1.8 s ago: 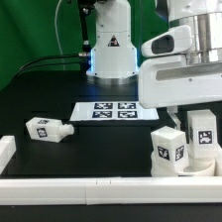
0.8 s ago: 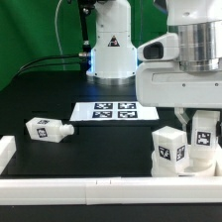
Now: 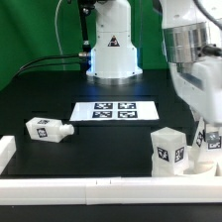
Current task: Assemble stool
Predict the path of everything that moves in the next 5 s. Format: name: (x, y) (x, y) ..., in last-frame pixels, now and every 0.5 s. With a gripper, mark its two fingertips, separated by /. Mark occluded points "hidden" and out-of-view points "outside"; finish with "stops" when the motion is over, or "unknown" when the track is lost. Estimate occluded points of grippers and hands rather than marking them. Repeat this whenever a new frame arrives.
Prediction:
white stool leg: (209, 142) (210, 144) (210, 144) (210, 144) (210, 144) (210, 144) (210, 144) (210, 144) (209, 144) (206, 146) (204, 147)
gripper: (202, 132)/(211, 139) (206, 134)/(210, 140) (196, 121)/outside (196, 121)/outside (194, 124)/outside (207, 126)/outside (215, 144)/(215, 129) (211, 140)/(217, 133) (200, 137)/(220, 135) (197, 135)/(220, 139) (195, 137)/(215, 143)

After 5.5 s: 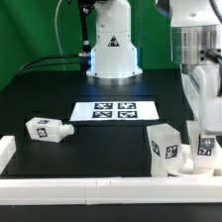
white stool leg: (165, 150) (162, 152) (162, 152) (162, 152) (162, 152) (162, 152) (161, 151) (159, 150) (163, 150) (167, 150) (170, 152)
white stool leg: (203, 148) (196, 146) (196, 146) (196, 146) (196, 146) (196, 146) (197, 146) (198, 146) (204, 143) (209, 141) (210, 143)
gripper: (202, 136)/(207, 144) (201, 126)/(216, 142) (193, 114)/outside (184, 116)/outside (187, 121)/outside (190, 125)/(212, 113) (193, 145)/(210, 131) (194, 141)/(208, 136) (192, 135)/(214, 135) (198, 132)/(220, 136) (204, 132)/(217, 140)

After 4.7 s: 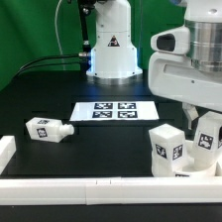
white stool leg: (169, 150) (170, 153) (169, 152) (165, 152) (165, 152) (165, 152) (165, 152) (162, 153) (160, 152) stops
white stool leg: (210, 140) (210, 145) (211, 148) (209, 148) (209, 148) (209, 148) (209, 148) (207, 148) (205, 148) stops
round white stool seat: (184, 162) (184, 165) (184, 164) (182, 166) (182, 166) (182, 166) (182, 166) (179, 166) stops
gripper: (199, 130)/(220, 136) (206, 132)/(216, 142) (211, 134)/(211, 144) (213, 133)/(211, 146) (209, 122)/outside (203, 124)/outside (200, 126)/outside (193, 130)/outside (197, 133)/(216, 124) (197, 133)/(202, 120) (195, 131)/(199, 123)

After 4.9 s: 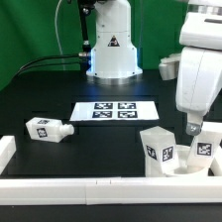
white stool leg: (160, 152) (159, 146) (158, 144) (158, 144) (158, 144) (158, 144) (159, 142) (160, 137) (163, 135) (170, 135) (177, 135)
white stool leg: (205, 148) (204, 152) (202, 154) (202, 154) (202, 154) (202, 154) (202, 153) (198, 154) (193, 154) (182, 153) (171, 151)
round white stool seat: (177, 165) (181, 165) (183, 165) (183, 165) (183, 165) (183, 165) (183, 164) (182, 163) (182, 162) (182, 163) (183, 164)
gripper: (195, 132)/(200, 122) (197, 126)/(197, 126) (208, 117)/(208, 117) (203, 124)/(211, 115) (198, 136)/(213, 122) (194, 148)/(211, 134) (197, 144)/(207, 137) (183, 144)/(202, 141) (185, 142)/(206, 143) (176, 140)/(199, 146) (166, 138)/(183, 148)

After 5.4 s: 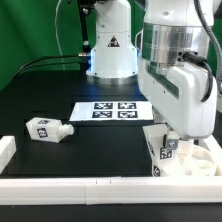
white stool leg: (49, 130) (49, 130) (49, 130) (49, 130) (49, 130) (49, 130) (49, 130) (49, 130) (51, 130) (56, 129) (65, 124)
gripper: (161, 135)/(170, 145) (159, 131)/(170, 149) (146, 107)/(160, 122) (122, 102)/(133, 113) (114, 102)/(122, 113) (68, 103)/(65, 114) (62, 107)/(59, 119) (53, 118)/(47, 130) (51, 124)/(45, 136) (57, 124)/(59, 130) (63, 118)/(75, 121)

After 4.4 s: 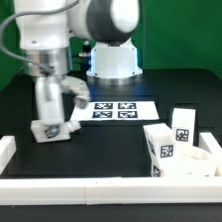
white stool leg: (54, 130) (63, 125) (73, 121) (69, 124) (67, 128) (67, 128) (67, 128) (67, 128) (67, 128) (69, 123) (71, 110)
gripper: (51, 126)/(50, 133) (64, 118)/(75, 121) (64, 120)/(80, 121) (60, 123)/(76, 123) (57, 126)/(79, 126) (42, 118)/(75, 119) (48, 120)/(81, 120) (51, 121)/(83, 120) (54, 125)/(82, 128) (62, 120)/(77, 122) (63, 104)/(81, 103)

